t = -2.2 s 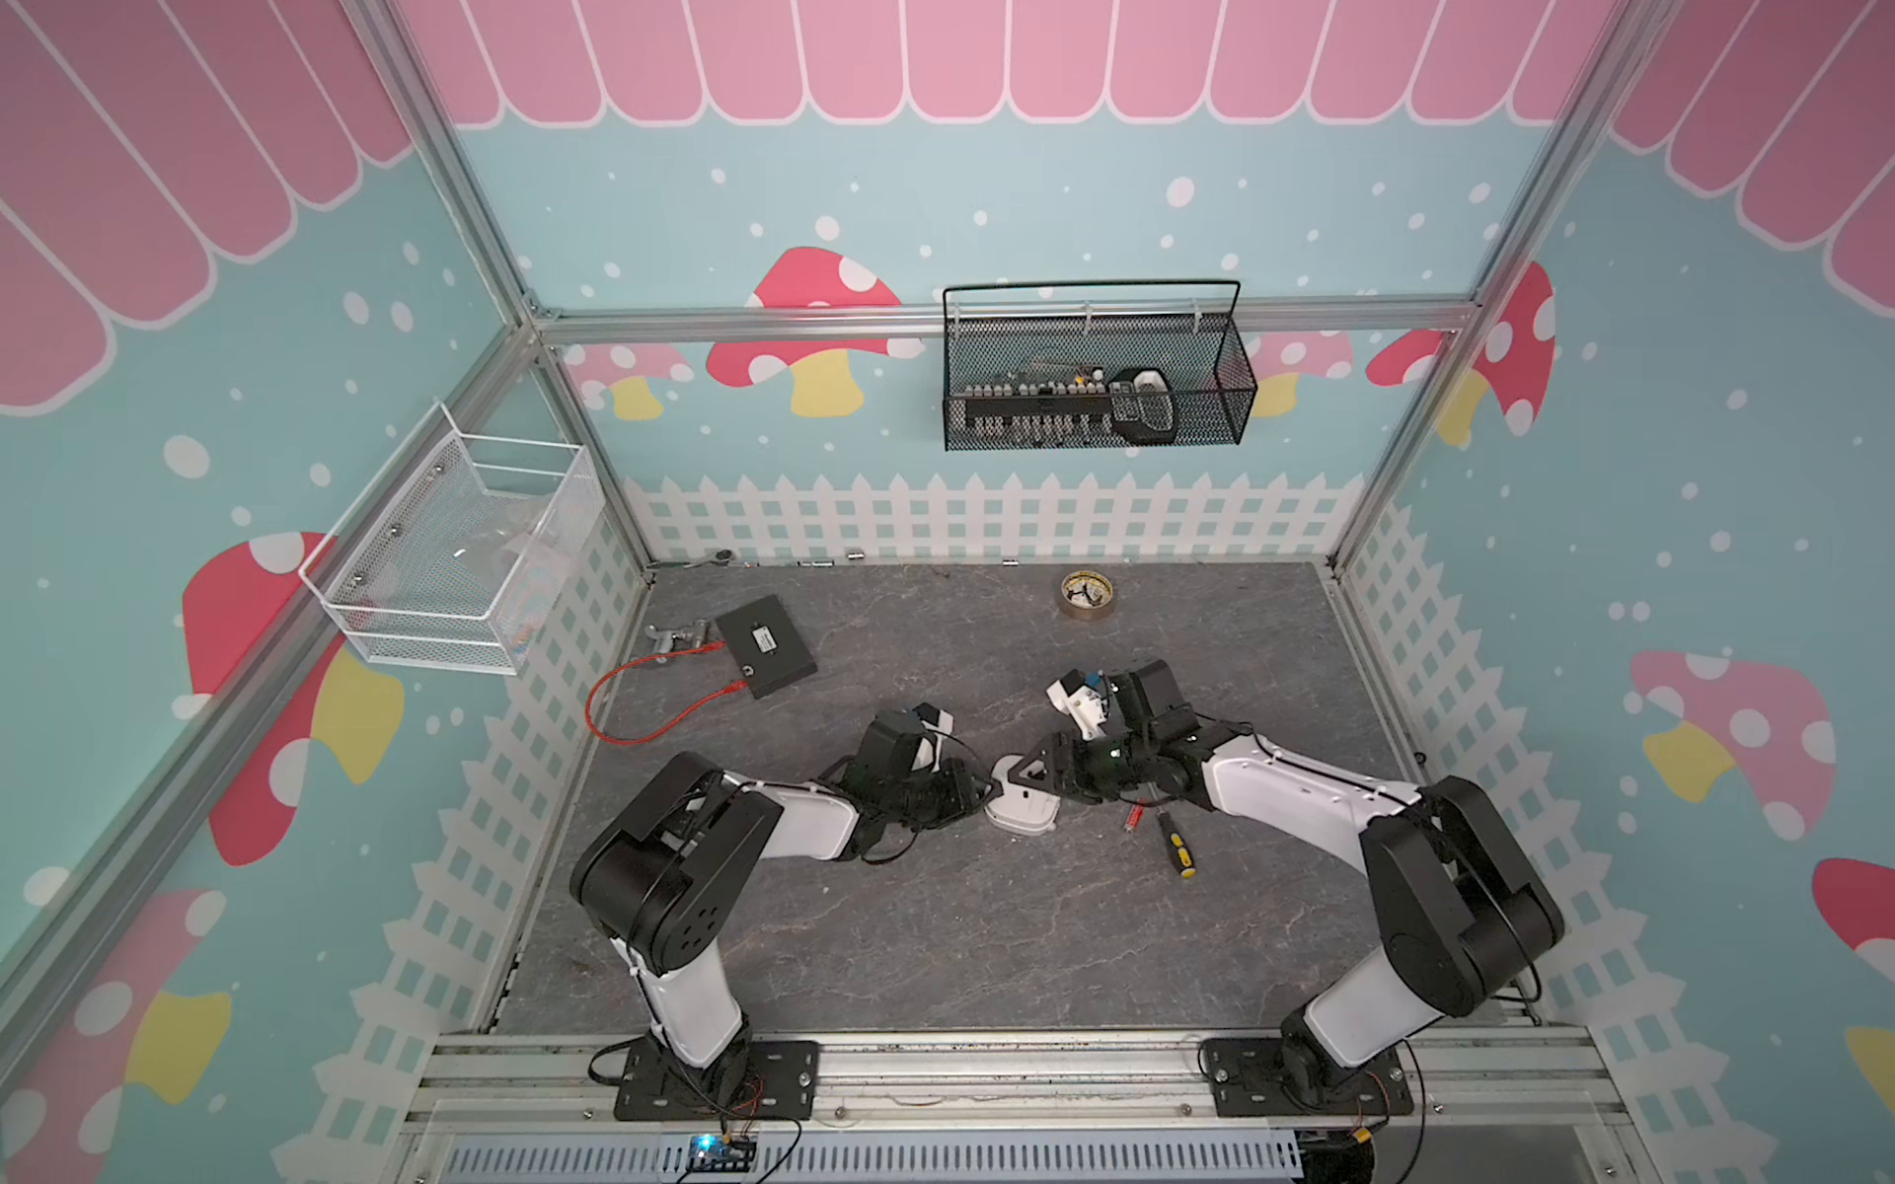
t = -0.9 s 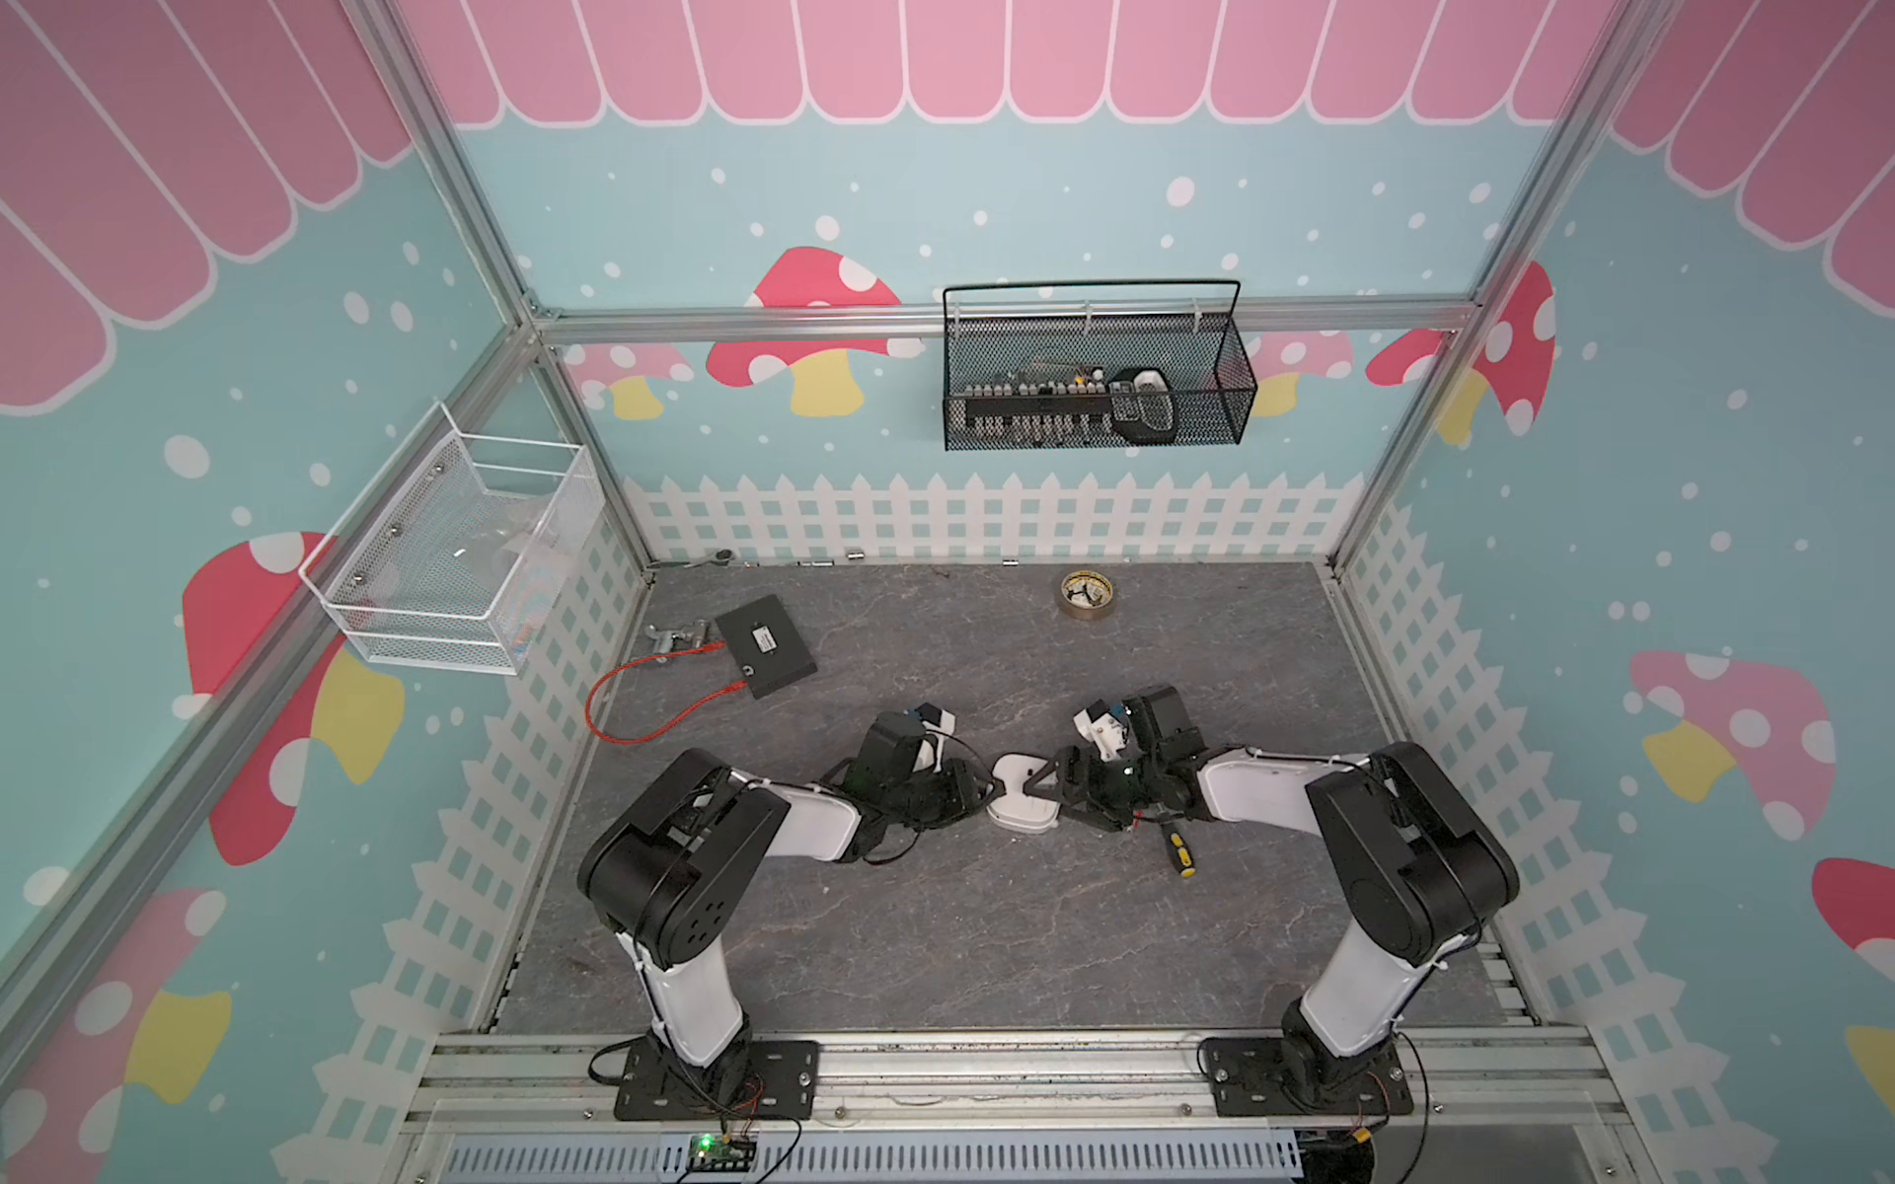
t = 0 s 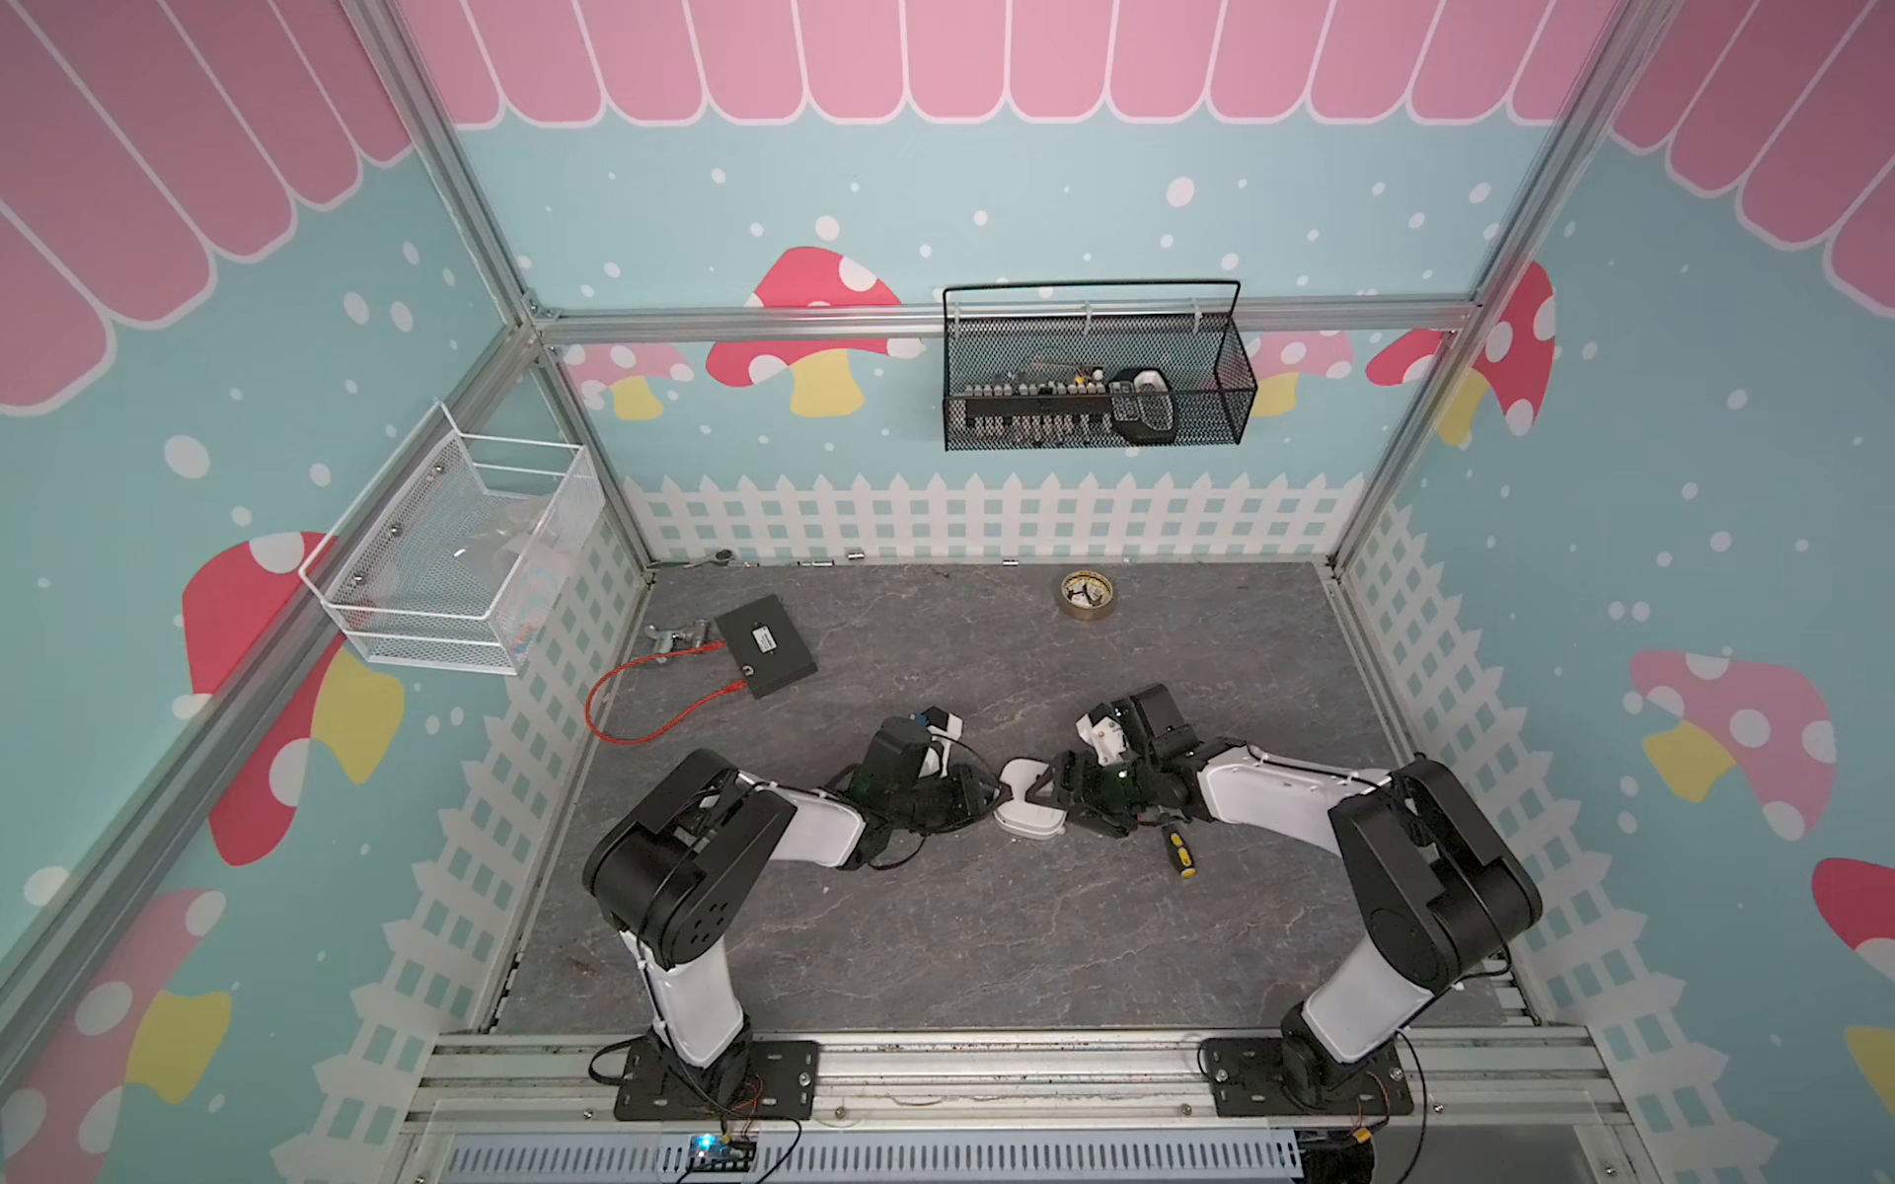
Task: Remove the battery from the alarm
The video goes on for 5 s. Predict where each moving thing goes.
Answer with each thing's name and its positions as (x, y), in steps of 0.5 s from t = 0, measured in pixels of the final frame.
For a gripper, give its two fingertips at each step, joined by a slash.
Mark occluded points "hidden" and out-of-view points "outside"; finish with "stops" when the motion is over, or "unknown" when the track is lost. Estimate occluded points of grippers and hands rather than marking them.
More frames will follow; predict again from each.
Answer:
white alarm clock: (1030, 796) (1027, 790) (1017, 774) (1016, 770) (1033, 787) (1050, 804) (1062, 813) (1067, 810) (1073, 806) (1075, 801) (1043, 758)
robot's left gripper: (995, 805)/(1010, 798) (996, 801)/(1009, 795) (985, 786)/(999, 780) (981, 779)/(995, 772) (1019, 830)/(1039, 822) (1016, 828)/(1030, 822) (1018, 826)/(1026, 822) (1027, 819)/(1032, 816) (1031, 817)/(1034, 816) (1037, 813)/(1038, 812) (1028, 793)/(1028, 792)
robot's right gripper: (1027, 796)/(1065, 816) (1029, 785)/(1061, 803) (1014, 769)/(1046, 786) (988, 726)/(1018, 741) (966, 705)/(987, 711) (1036, 768)/(1063, 778) (1060, 798)/(1091, 812) (1074, 804)/(1106, 821) (1083, 817)/(1117, 838) (1078, 804)/(1107, 827) (1063, 760)/(1090, 779)

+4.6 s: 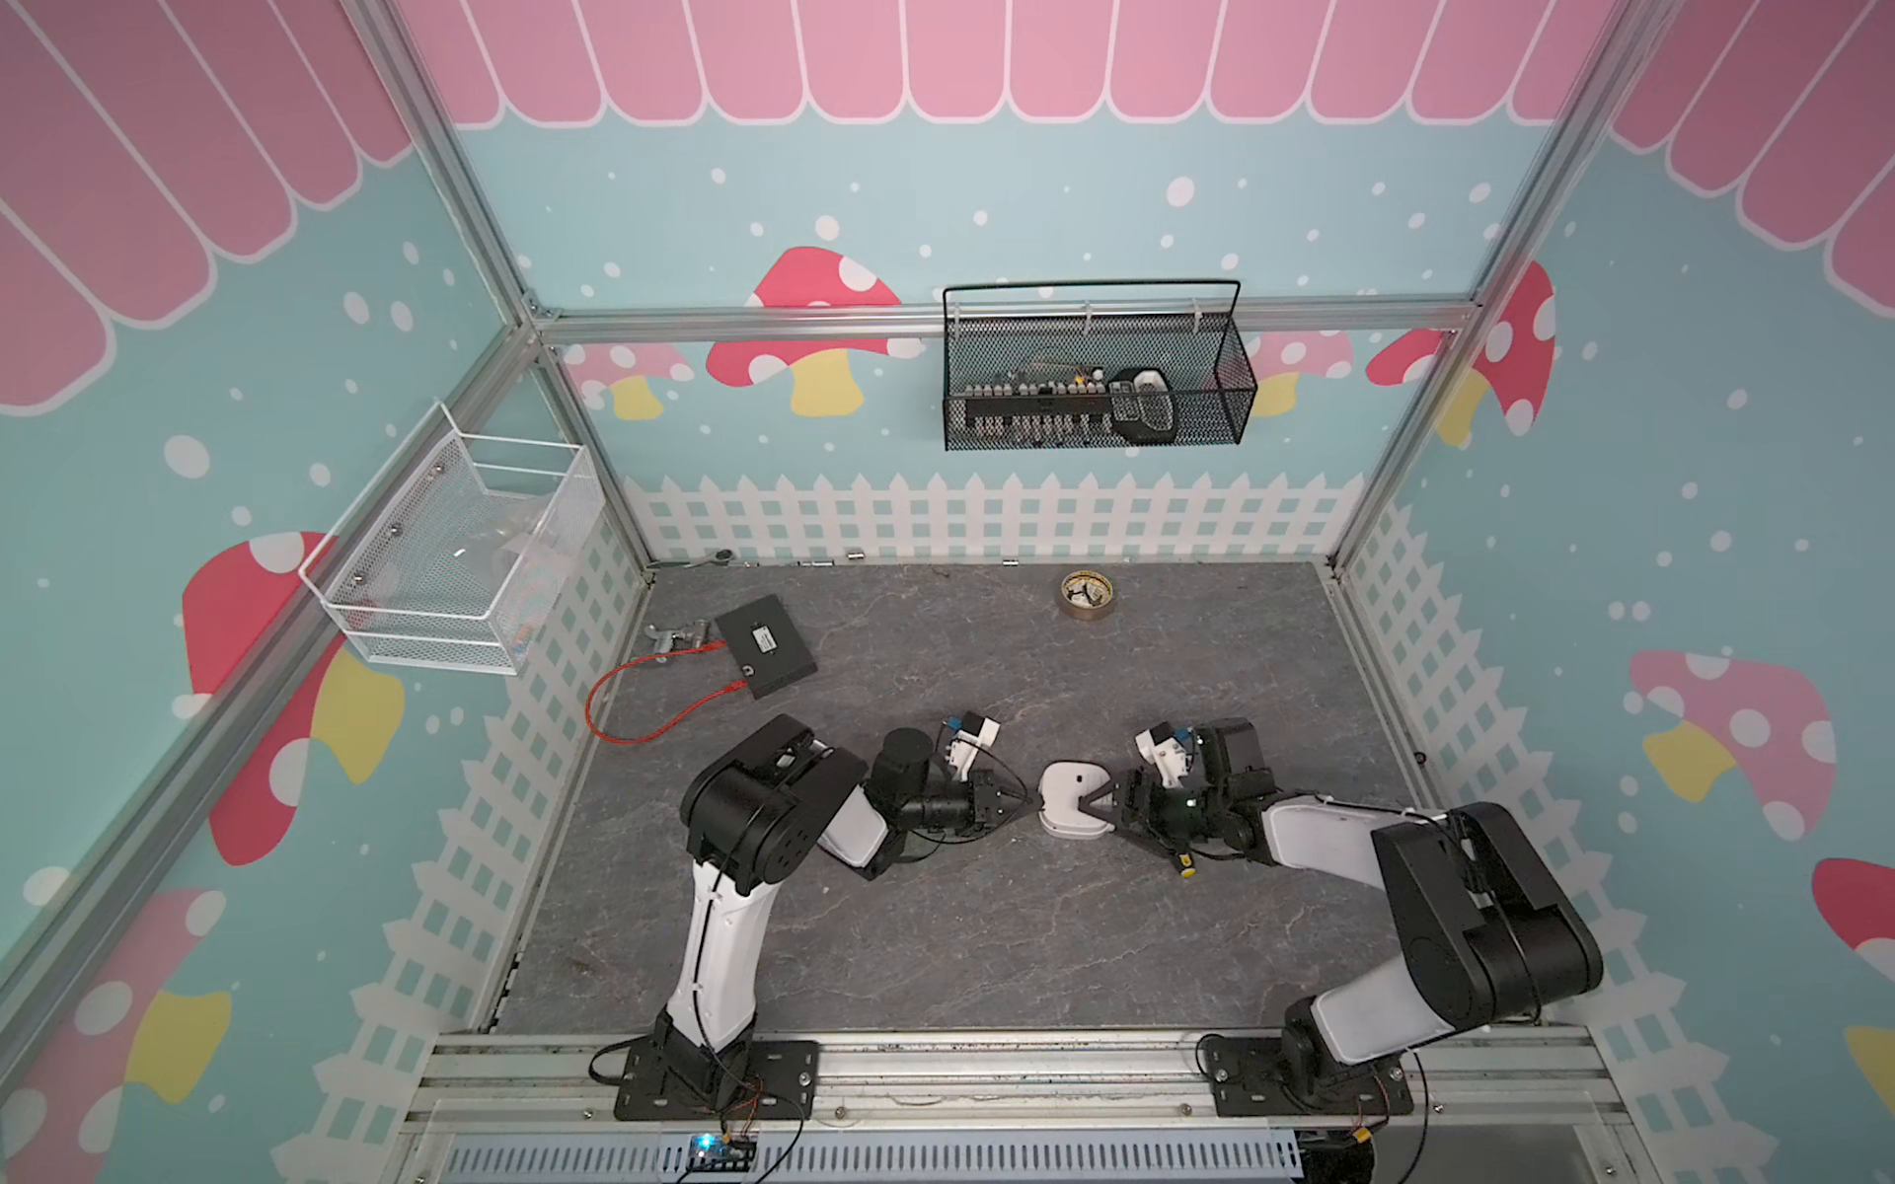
white alarm clock: (1075, 799) (1035, 747) (1022, 722) (1024, 725) (1026, 729) (1025, 737) (1012, 769) (1004, 787) stops
robot's left gripper: (1037, 812)/(1038, 812) (1028, 793)/(1029, 792) (1028, 793)/(1029, 792) (1016, 828)/(1033, 815) (1010, 812)/(1032, 794) (998, 757)/(1020, 736) (987, 732)/(1008, 714) (903, 752)/(937, 728) (924, 841)/(958, 812) (983, 829)/(1010, 801) (958, 793)/(984, 766)
robot's right gripper: (1079, 803)/(1107, 826) (1035, 754)/(1057, 766) (1019, 758)/(1042, 770) (1025, 620)/(1059, 620) (1023, 667)/(1056, 662) (1030, 719)/(1057, 716) (1017, 793)/(1046, 789) (1024, 698)/(1065, 689) (1013, 748)/(1045, 735) (1020, 783)/(1043, 773) (1009, 825)/(1028, 817)

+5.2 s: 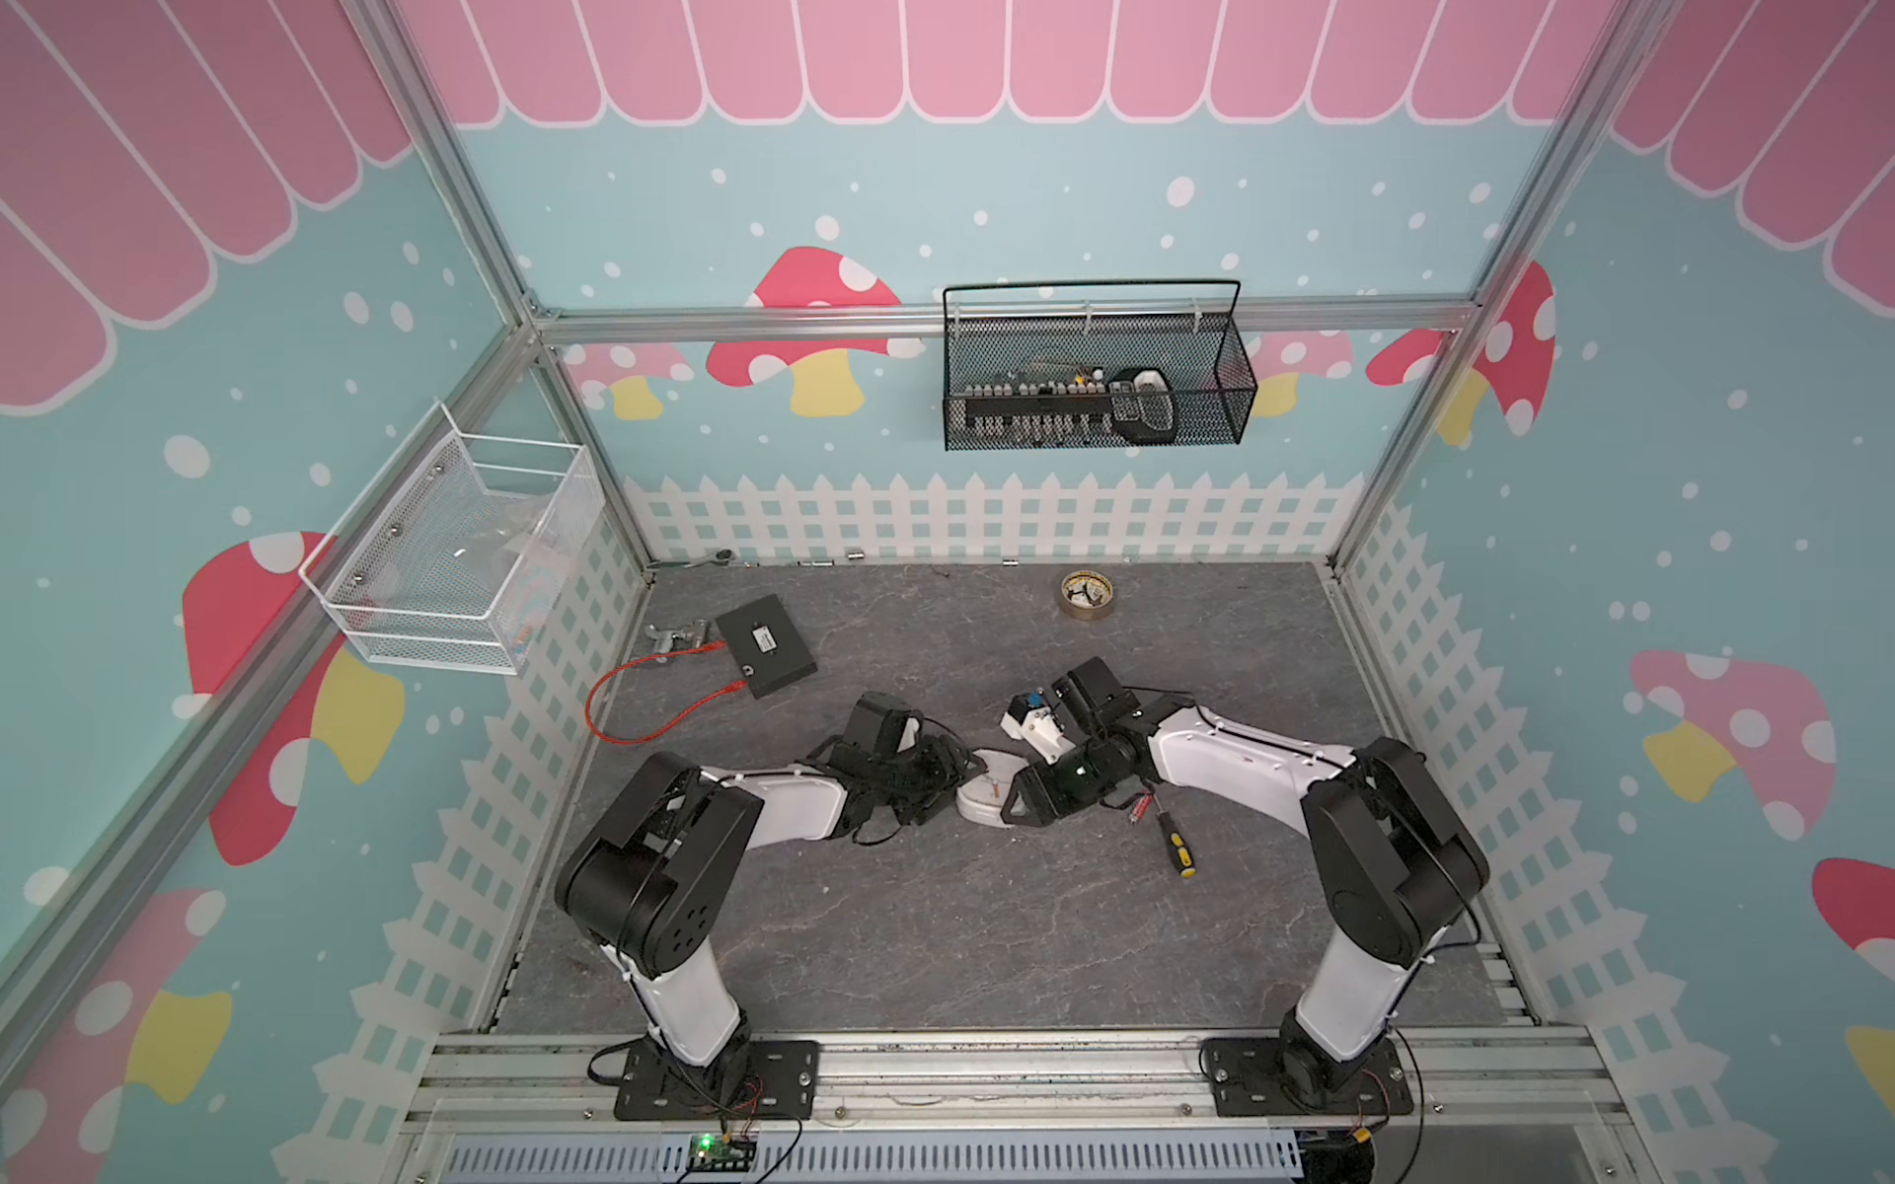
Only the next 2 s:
robot's left gripper: (959, 792)/(985, 766) (873, 727)/(915, 701) (722, 758)/(775, 730) (674, 748)/(727, 721) (721, 714)/(796, 701)
robot's right gripper: (1004, 817)/(1031, 806) (1068, 707)/(1120, 692) (1205, 735)/(1286, 729) (1225, 720)/(1305, 719) (1218, 715)/(1298, 710)

